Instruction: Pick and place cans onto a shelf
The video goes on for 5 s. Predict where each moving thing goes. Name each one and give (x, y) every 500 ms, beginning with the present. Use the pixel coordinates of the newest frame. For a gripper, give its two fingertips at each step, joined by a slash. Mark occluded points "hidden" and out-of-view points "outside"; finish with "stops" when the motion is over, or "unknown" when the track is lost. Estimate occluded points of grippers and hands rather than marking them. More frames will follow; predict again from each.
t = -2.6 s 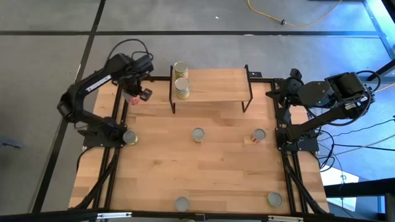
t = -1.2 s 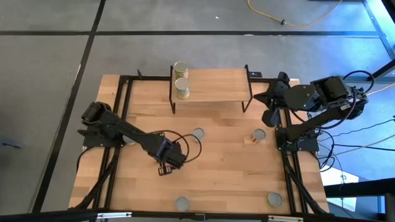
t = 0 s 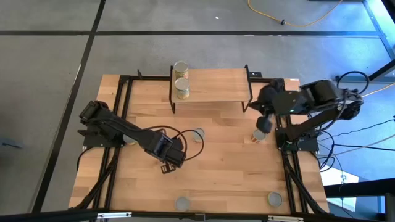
robot's left gripper: (167, 151)/(168, 152) (169, 135)/(170, 137) (165, 121)/(166, 123) (164, 116)/(165, 118) (164, 115)/(165, 116) (161, 114)/(162, 115) (158, 115)/(159, 117) (142, 121)/(143, 123) (138, 128)/(139, 129) stops
robot's right gripper: (248, 105)/(249, 105) (224, 120)/(224, 119) (213, 115)/(213, 115) (207, 107)/(207, 107) (202, 100)/(202, 100) (199, 108)/(199, 108) (192, 120)/(192, 120) (186, 135)/(186, 135) (181, 140)/(180, 139) (179, 151)/(177, 146) (171, 156)/(169, 152)

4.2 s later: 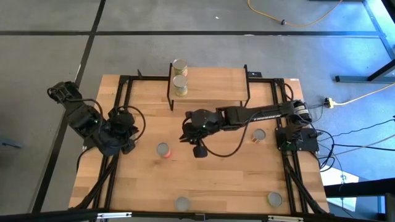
red-labelled can: (164, 150) (164, 150) (164, 150) (164, 150) (164, 150) (164, 150) (164, 150) (165, 149) (167, 147) (169, 144) (174, 145)
robot's right gripper: (180, 142)/(180, 140) (176, 155)/(174, 151) (171, 157)/(169, 153) (169, 159)/(167, 155) (168, 154)/(166, 150) (169, 154)/(166, 151) (169, 155)/(167, 151) (170, 153)/(168, 150) (169, 151)/(169, 151) (171, 150)/(171, 150) (173, 150)/(172, 150)

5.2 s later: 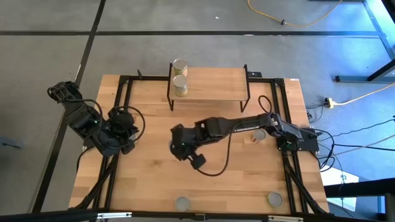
red-labelled can: (176, 146) hidden hidden hidden (180, 166) stops
robot's left gripper: (138, 129)/(139, 131) (138, 129)/(139, 131) (139, 128)/(139, 130) (139, 128)/(140, 130) (139, 129)/(139, 130) (138, 129)/(139, 130) (138, 129)/(139, 130) (140, 132)/(141, 134) (150, 143)/(150, 145) (154, 149)/(154, 149) (158, 150)/(158, 152)
robot's right gripper: (178, 151)/(178, 151) (198, 158)/(198, 158) (208, 158)/(207, 158) (193, 168)/(193, 168) (185, 172)/(185, 171) (186, 173)/(184, 172) (183, 166)/(181, 165) (190, 155)/(188, 153) (215, 146)/(213, 143) (230, 140)/(229, 137) (245, 139)/(243, 136)

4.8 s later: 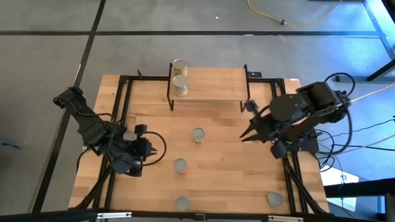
red-labelled can: (180, 166) (180, 166) (180, 166) (180, 166) (180, 166) (180, 166) (180, 166) (181, 166) (185, 165) (198, 155) (206, 120)
robot's left gripper: (157, 152)/(157, 154) (167, 154)/(167, 157) (179, 172)/(178, 174) (181, 174)/(181, 177) (181, 174)/(181, 176) (182, 172)/(181, 175) (181, 170)/(181, 173) (182, 170)/(182, 171) (186, 172)/(186, 172) (200, 160)/(200, 160) (207, 125)/(207, 125)
robot's right gripper: (241, 140)/(240, 138) (255, 137)/(253, 134) (269, 138)/(267, 135) (266, 141)/(264, 138) stops

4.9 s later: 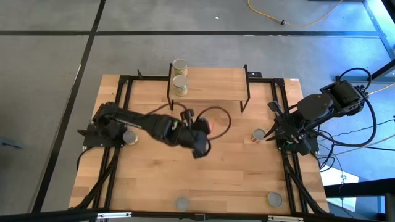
red-labelled can: (205, 126) (209, 93) (208, 78) (203, 75) (201, 74) stops
robot's left gripper: (206, 131)/(206, 131) (212, 95)/(212, 95) (207, 70)/(207, 70) (207, 73)/(207, 73) (202, 77)/(202, 77) (203, 80)/(204, 81) (203, 77)/(204, 79) (206, 70)/(207, 72) (197, 69)/(197, 70) (175, 84)/(175, 84) (157, 79)/(157, 79)
robot's right gripper: (266, 141)/(264, 138) (266, 141)/(264, 138) (266, 141)/(264, 138) (262, 134)/(260, 131) (261, 133)/(260, 130) (261, 133)/(260, 130) (261, 133)/(260, 130) (258, 126)/(257, 123) (242, 106)/(242, 103) (209, 103)/(209, 101) (203, 95)/(203, 93)

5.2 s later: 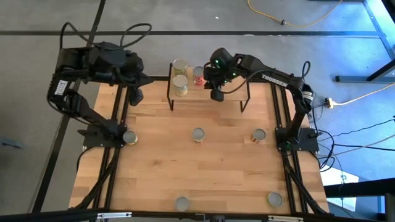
robot's left gripper: (154, 81)/(154, 81) (152, 79)/(152, 79) (152, 79)/(152, 79) (152, 79)/(152, 79) (152, 82)/(152, 82) (153, 90)/(153, 90) (153, 97)/(153, 97) stops
robot's right gripper: (204, 89)/(204, 87) (200, 88)/(200, 86) (198, 82)/(198, 80) (199, 76)/(199, 74) (206, 91)/(205, 88) (235, 113)/(234, 111) (250, 120)/(250, 119) (268, 134)/(268, 133) (266, 141)/(265, 137) (231, 137)/(230, 133) (207, 143)/(205, 139)

